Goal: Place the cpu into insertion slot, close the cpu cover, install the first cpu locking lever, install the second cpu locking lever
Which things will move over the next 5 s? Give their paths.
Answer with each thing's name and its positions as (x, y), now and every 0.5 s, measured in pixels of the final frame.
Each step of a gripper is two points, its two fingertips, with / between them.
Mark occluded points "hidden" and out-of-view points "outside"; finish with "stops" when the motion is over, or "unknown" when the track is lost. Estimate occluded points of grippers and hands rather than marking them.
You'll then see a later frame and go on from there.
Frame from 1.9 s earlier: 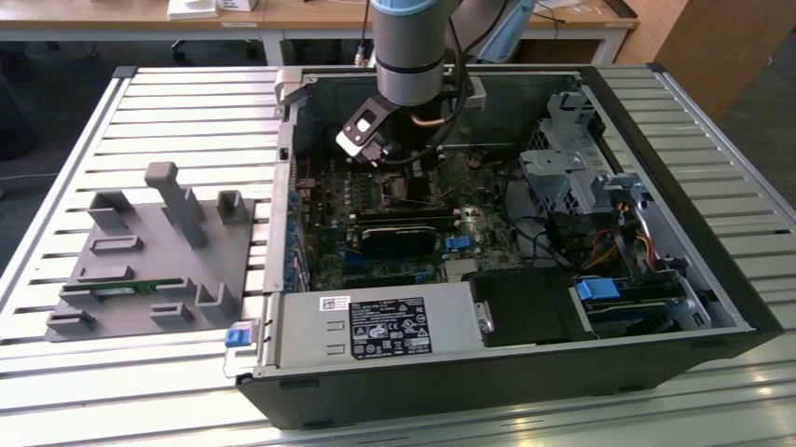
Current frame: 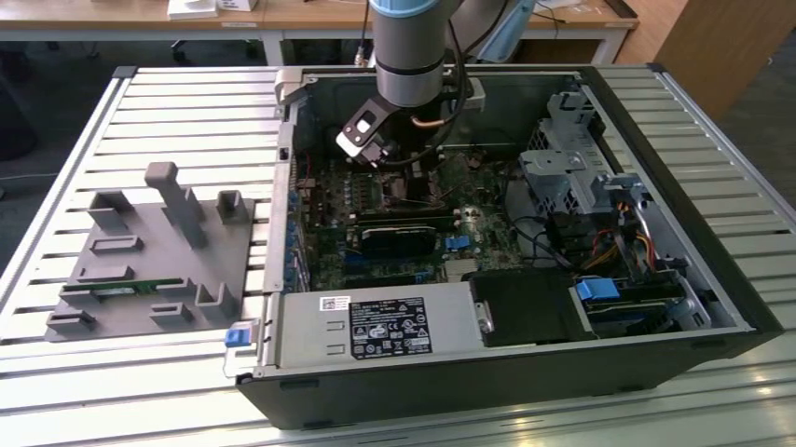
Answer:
gripper: (413, 211)/(409, 190) (413, 212)/(409, 189) (414, 213)/(409, 188) (414, 211)/(409, 186) (414, 209)/(409, 184) (414, 208)/(409, 183) (414, 205)/(410, 186) (413, 200)/(411, 191) (412, 195)/(412, 195) stops

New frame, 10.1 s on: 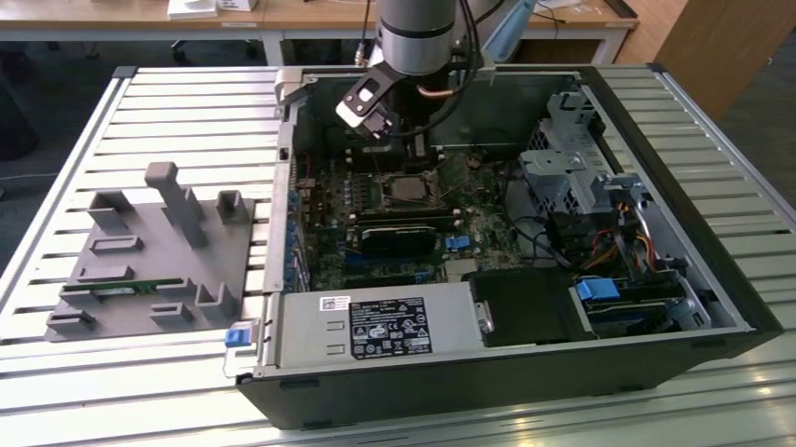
gripper: (412, 182)/(412, 181) (412, 180)/(412, 179) (412, 177)/(412, 177) (412, 176)/(412, 176) (413, 175)/(413, 174) (413, 174)/(413, 173) (416, 173)/(416, 173) (418, 171)/(418, 171) (419, 168)/(419, 167) (426, 167)/(426, 167) (431, 167)/(431, 167)

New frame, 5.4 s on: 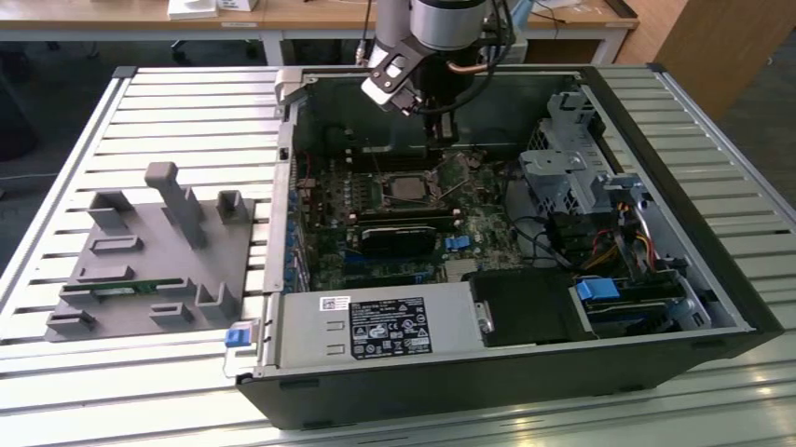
gripper: (433, 167)/(433, 167) (437, 167)/(437, 166) (441, 167)/(441, 166) (444, 166)/(444, 166) (447, 166)/(447, 166) (450, 166)/(450, 166) stops

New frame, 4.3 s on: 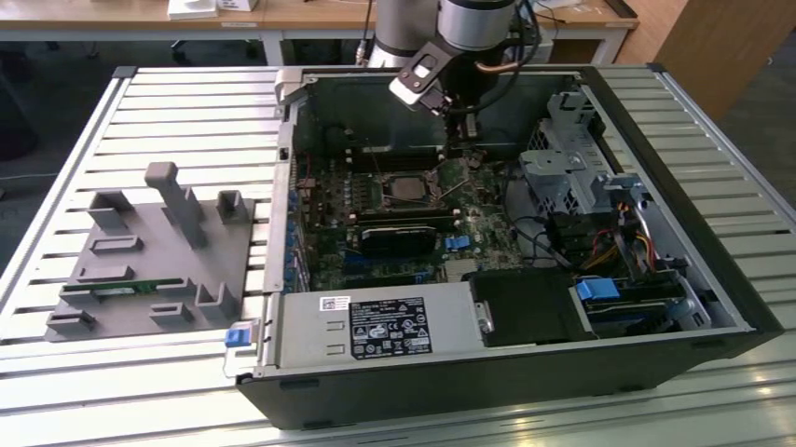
gripper: (453, 166)/(453, 165) (454, 166)/(454, 165) (455, 166)/(455, 165) (457, 166)/(457, 165) (458, 165)/(458, 165) (460, 165)/(460, 165) (462, 165)/(462, 165) (464, 165)/(464, 165) stops

